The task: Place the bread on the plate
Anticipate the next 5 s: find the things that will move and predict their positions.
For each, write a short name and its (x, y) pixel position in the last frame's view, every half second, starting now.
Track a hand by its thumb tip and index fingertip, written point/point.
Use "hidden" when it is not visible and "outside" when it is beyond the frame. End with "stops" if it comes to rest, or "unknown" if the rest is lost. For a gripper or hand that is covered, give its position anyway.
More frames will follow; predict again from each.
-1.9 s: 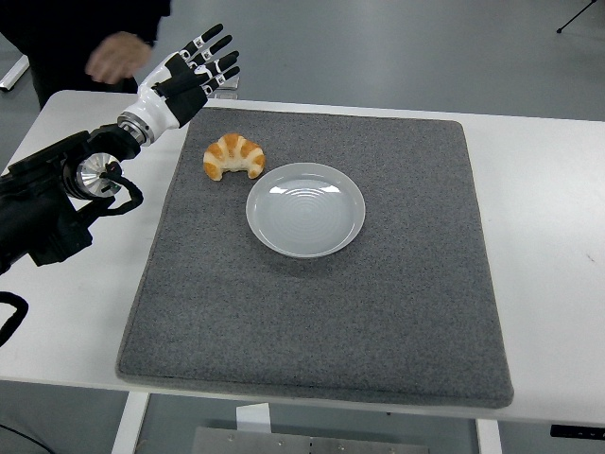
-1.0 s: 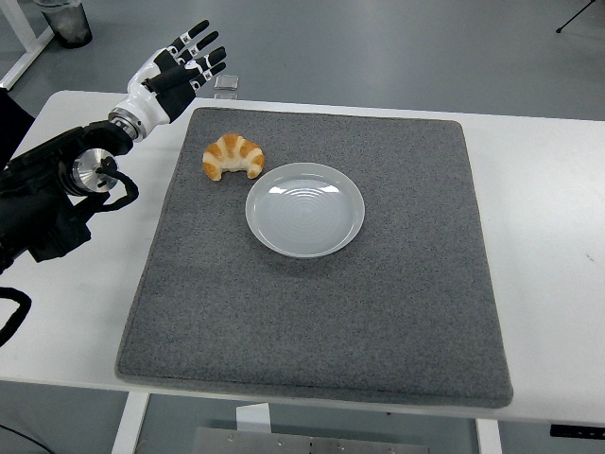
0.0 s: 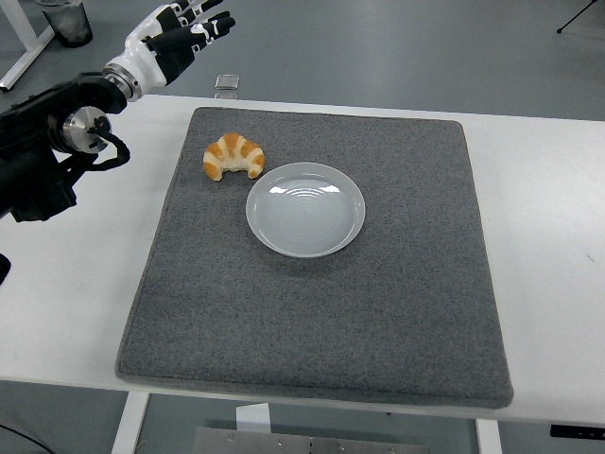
croissant: (233, 155) (233, 155) (233, 155) (233, 155) (233, 155) (233, 155) (233, 155) (233, 156) (231, 146) (226, 127) (205, 71)
black and white robot hand: (233, 21)/(216, 0) (240, 79)/(242, 21) (230, 136)/(247, 62) (219, 161)/(233, 93) (230, 172)/(244, 107) (240, 181)/(252, 119) (244, 180)/(252, 117) (243, 175)/(250, 132) (239, 161)/(247, 132) (235, 142)/(242, 113) (213, 87)/(222, 56)

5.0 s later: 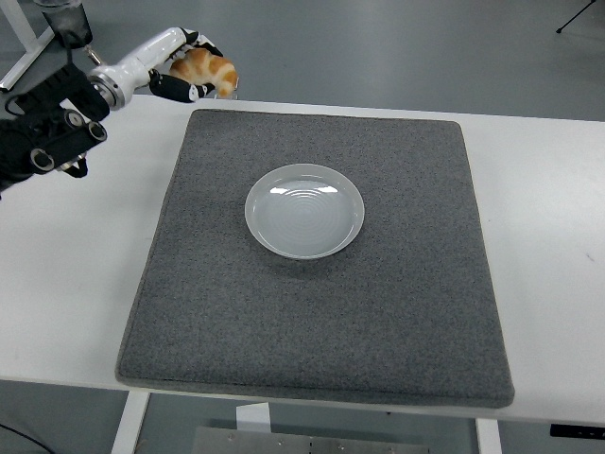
croissant: (205, 71) (229, 1) (330, 81) (315, 156) (303, 200) (302, 201) (300, 202) stops
black and white robot hand: (213, 87)/(222, 56) (237, 2)/(248, 1) (335, 104)/(366, 68) (320, 174)/(346, 145) (307, 215)/(329, 189) (306, 216)/(327, 190) (305, 217)/(325, 191) (304, 220)/(328, 181) (298, 227)/(329, 161) (311, 154)/(318, 80) (270, 52)/(264, 0)

